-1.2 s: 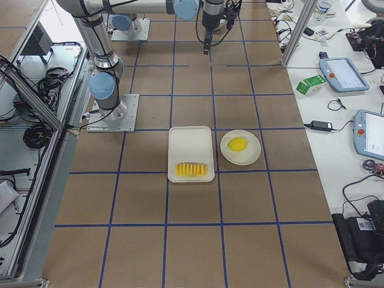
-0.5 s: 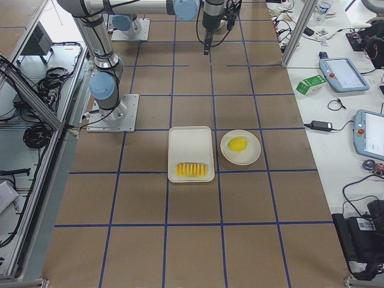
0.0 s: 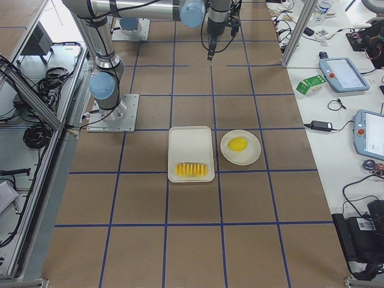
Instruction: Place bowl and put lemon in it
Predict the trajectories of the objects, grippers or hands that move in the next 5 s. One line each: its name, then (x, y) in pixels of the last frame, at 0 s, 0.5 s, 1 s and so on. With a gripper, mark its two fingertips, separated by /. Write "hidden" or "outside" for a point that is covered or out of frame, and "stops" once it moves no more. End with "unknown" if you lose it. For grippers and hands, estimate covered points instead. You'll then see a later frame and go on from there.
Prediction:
yellow lemon: (238, 144) (238, 144) (238, 144) (238, 144) (238, 144) (238, 144) (237, 137) (233, 117) (228, 96) (222, 75) (216, 55)
white bowl: hidden hidden (215, 21) (217, 24) (218, 26) (218, 37) (216, 54) (215, 58) stops
right gripper: (210, 61)/(210, 56) (223, 90)/(223, 85) (235, 117)/(235, 111) (238, 131)/(237, 124) (240, 144)/(239, 136) (242, 152)/(240, 143) (240, 144)/(239, 136) (236, 122)/(236, 115) (231, 101)/(230, 95) (224, 80)/(224, 75) (217, 60)/(217, 54)
left gripper: outside outside (216, 16)/(216, 13) (217, 18)/(217, 16) (218, 21)/(218, 18) (218, 32)/(218, 29) (215, 48)/(215, 46) (214, 51)/(214, 49) outside outside outside

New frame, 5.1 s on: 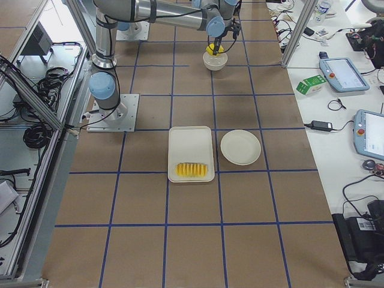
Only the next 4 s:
yellow lemon: (215, 49) (215, 51) (215, 54) (215, 56) (215, 57) (215, 60) stops
right gripper: (215, 54)/(215, 49) (215, 55)/(215, 50) (215, 57)/(215, 52) (215, 59)/(215, 54) (215, 61)/(215, 56) (215, 63)/(215, 57) (216, 65)/(216, 59) (217, 67)/(217, 60) (218, 68)/(218, 62)

